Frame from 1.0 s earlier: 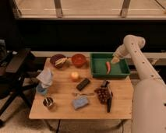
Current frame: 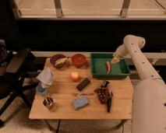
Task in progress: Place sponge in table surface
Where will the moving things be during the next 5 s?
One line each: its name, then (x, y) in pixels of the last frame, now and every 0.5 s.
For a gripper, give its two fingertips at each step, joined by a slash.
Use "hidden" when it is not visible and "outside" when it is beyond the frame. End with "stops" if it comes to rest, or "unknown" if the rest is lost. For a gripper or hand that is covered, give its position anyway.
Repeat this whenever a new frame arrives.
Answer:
robot's right gripper: (113, 64)/(115, 56) (113, 64)/(115, 56) (113, 64)/(115, 56) (113, 64)/(115, 56) (109, 69)/(111, 60) (107, 77)/(107, 67) (106, 87)/(105, 76) (106, 87)/(104, 77) (96, 91)/(92, 81) (86, 99)/(81, 89) (87, 102)/(82, 92)

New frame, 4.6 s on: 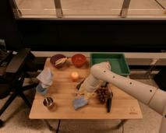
blue sponge: (80, 103) (80, 103) (80, 103) (81, 103) (81, 103) (82, 103) (83, 100) (87, 95) (90, 90) (89, 94) (86, 101)
metal fork: (84, 94) (84, 94) (84, 94) (84, 95) (84, 96) (85, 97) stops
robot's right gripper: (86, 100)/(81, 90) (87, 101)/(83, 93) (89, 102)/(85, 92) (91, 107)/(84, 91) (89, 109)/(82, 93) (87, 108)/(82, 97) (88, 100)/(87, 98) (93, 94)/(93, 92) (97, 87)/(97, 86) (95, 92)/(95, 91) (91, 101)/(91, 97)

